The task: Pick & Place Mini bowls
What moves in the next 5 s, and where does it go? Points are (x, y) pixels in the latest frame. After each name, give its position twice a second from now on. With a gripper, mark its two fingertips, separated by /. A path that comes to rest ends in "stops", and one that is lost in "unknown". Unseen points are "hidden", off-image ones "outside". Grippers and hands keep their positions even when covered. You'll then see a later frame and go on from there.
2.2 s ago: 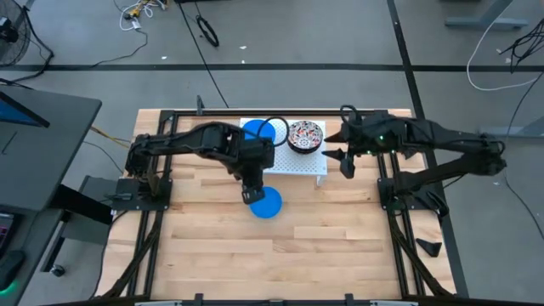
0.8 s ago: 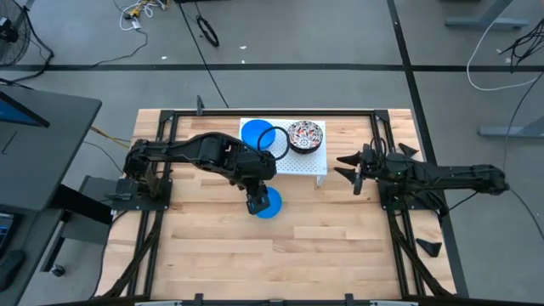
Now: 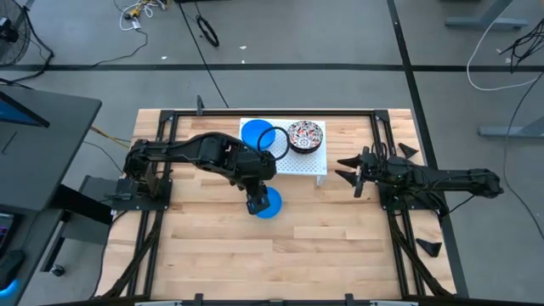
blue mini bowl: (265, 202) (265, 202) (265, 202) (265, 202) (265, 202) (265, 202) (265, 202) (265, 202) (264, 218) (262, 228) (258, 234)
robot's left gripper: (263, 184)/(266, 194) (262, 184)/(266, 194) (261, 184)/(266, 194) (249, 187)/(258, 193) (246, 193)/(256, 197) (245, 201)/(254, 202) (246, 200)/(255, 200) (248, 209)/(258, 210) (250, 217)/(253, 218) (248, 230)/(248, 230) (250, 226)/(250, 226)

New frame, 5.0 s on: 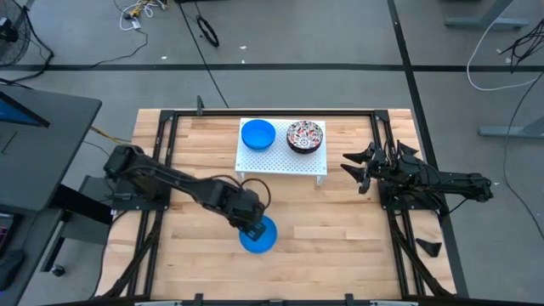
blue mini bowl: (258, 235) (249, 214) (248, 181) (252, 144) (255, 125) (256, 128) (254, 134) stops
robot's left gripper: (250, 226)/(250, 226) (244, 203)/(244, 204) (241, 177)/(241, 177) (241, 142)/(241, 142) (243, 124)/(243, 124) (245, 128)/(245, 128) (239, 129)/(242, 130) (237, 125)/(245, 127) (239, 126)/(246, 128) (238, 129)/(245, 131) (234, 127)/(241, 129)

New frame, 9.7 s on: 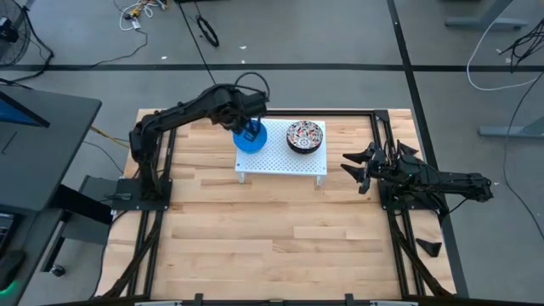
robot's left gripper: (232, 122)/(236, 125) (222, 127)/(227, 129) (234, 132)/(239, 133) (225, 127)/(229, 128) (228, 143)/(228, 143) (228, 163)/(228, 163) (222, 176)/(222, 177) (218, 179)/(218, 179) (213, 175)/(213, 175) stops

